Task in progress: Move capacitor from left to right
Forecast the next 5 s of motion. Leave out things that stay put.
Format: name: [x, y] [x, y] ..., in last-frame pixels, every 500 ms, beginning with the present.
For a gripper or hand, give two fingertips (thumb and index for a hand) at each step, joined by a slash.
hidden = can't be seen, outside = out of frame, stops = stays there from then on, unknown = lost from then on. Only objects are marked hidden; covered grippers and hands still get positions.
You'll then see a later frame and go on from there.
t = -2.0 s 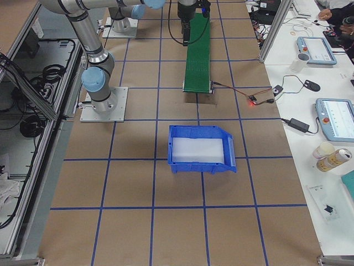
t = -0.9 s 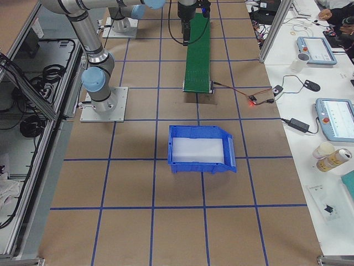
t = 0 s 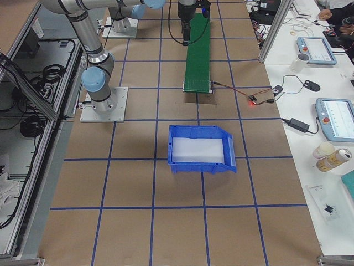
robot's left gripper: outside outside outside outside outside outside outside [201, 1]/[201, 3] [201, 10]/[201, 12] [203, 14]/[203, 16] [203, 16]/[203, 18]

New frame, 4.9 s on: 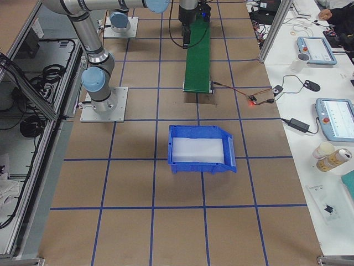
human hand: [320, 17]/[319, 19] [319, 17]/[318, 19] [319, 17]/[318, 19] [319, 17]/[317, 18] [318, 17]/[316, 17] [318, 17]/[315, 17] [317, 17]/[314, 17] [321, 16]/[319, 16] [328, 15]/[326, 14] outside outside
robot's left gripper: [203, 15]/[203, 17] [203, 17]/[203, 19] [206, 17]/[206, 20] [203, 12]/[205, 17] outside/[195, 2] outside outside outside outside outside outside
robot's right gripper: [184, 37]/[185, 49] [184, 38]/[185, 49] [187, 38]/[189, 49] [190, 41]/[192, 53] [196, 52]/[197, 64] [199, 60]/[199, 73] [201, 64]/[200, 78] [202, 65]/[201, 79] [203, 65]/[202, 79] [203, 67]/[202, 81] [201, 69]/[200, 82]

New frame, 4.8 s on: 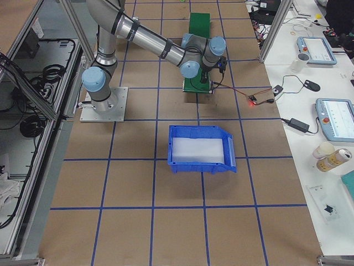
human hand: outside outside [333, 18]/[331, 17] outside outside outside [317, 15]/[315, 16] stops
robot's right gripper: [202, 68]/[201, 82] [201, 69]/[200, 83] [201, 69]/[200, 82] [201, 68]/[200, 82] [201, 68]/[200, 81] [201, 65]/[199, 79] [198, 66]/[198, 78] [196, 74]/[196, 81] [201, 78]/[201, 83] [206, 99]/[208, 104] [200, 134]/[203, 139]

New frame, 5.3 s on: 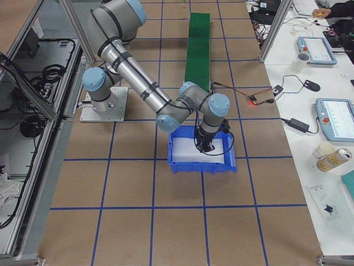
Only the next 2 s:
robot's right gripper: [198, 147]/[201, 153] [195, 145]/[200, 154] [195, 97]/[205, 110] [188, 50]/[193, 62] [178, 27]/[182, 37]

